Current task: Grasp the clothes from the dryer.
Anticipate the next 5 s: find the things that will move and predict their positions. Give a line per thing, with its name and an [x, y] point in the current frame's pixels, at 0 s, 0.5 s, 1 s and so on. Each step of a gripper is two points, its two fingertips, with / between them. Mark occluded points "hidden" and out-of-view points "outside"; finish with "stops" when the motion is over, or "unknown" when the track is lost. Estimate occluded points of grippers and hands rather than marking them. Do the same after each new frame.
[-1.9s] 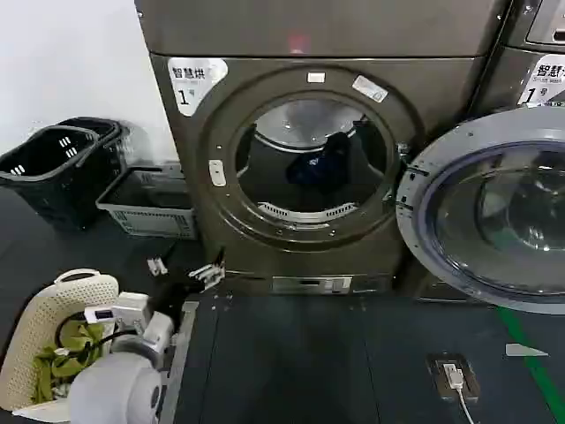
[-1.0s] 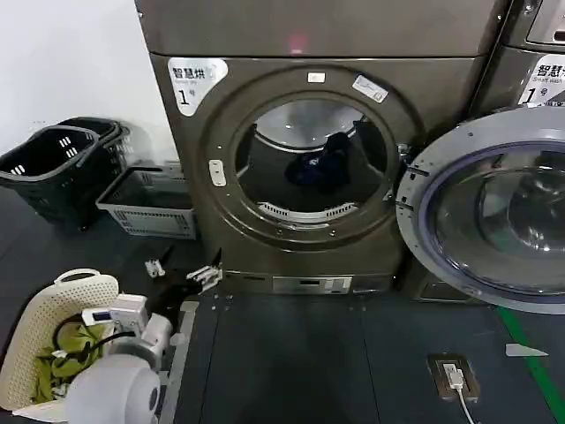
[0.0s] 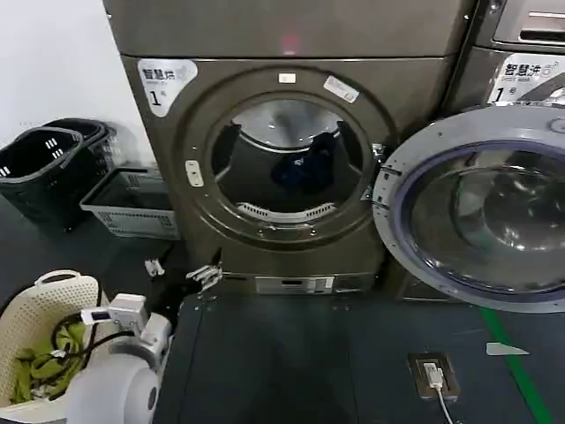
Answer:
dark blue garment: [306, 166] [301, 166] [291, 166] [281, 166] [278, 166] [276, 167] [276, 172] [274, 180] [272, 190] [270, 201] [265, 215]

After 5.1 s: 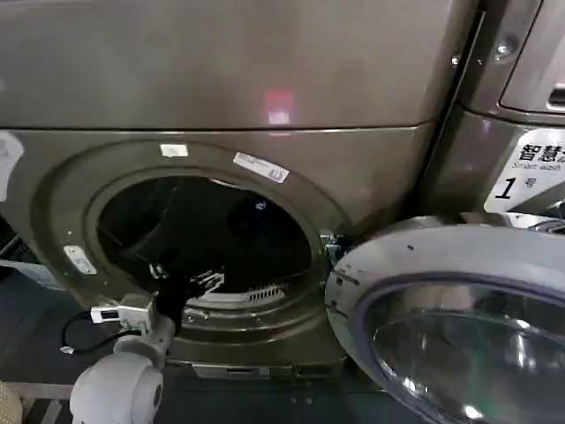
dark blue garment: [264, 218] [258, 234] hidden hidden hidden hidden hidden hidden hidden hidden hidden
robot's left gripper: [189, 257]/[223, 262] [190, 256]/[224, 261] [193, 256]/[226, 261] [197, 254]/[230, 259] [216, 245]/[246, 250] [234, 219]/[260, 223] [240, 201]/[265, 204] [244, 193]/[268, 197] [259, 182]/[279, 197] [287, 202]/[296, 225] [278, 221]/[282, 244]

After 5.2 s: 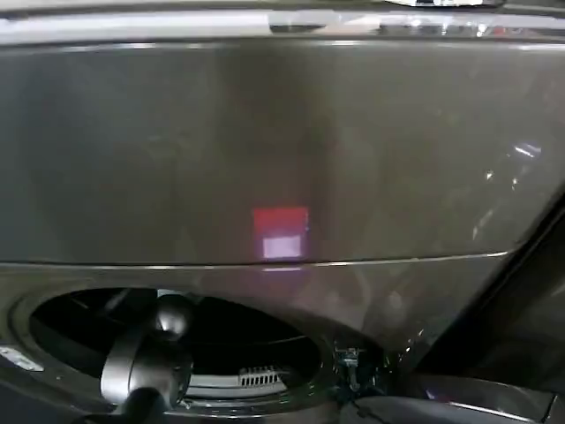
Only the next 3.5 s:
robot's left gripper: [278, 228]/[282, 251] [278, 259]/[278, 259] [278, 263]/[278, 263] [281, 250]/[281, 250] [285, 190]/[285, 190] [241, 171]/[241, 171] [225, 174]/[225, 174] [230, 175]/[230, 175]

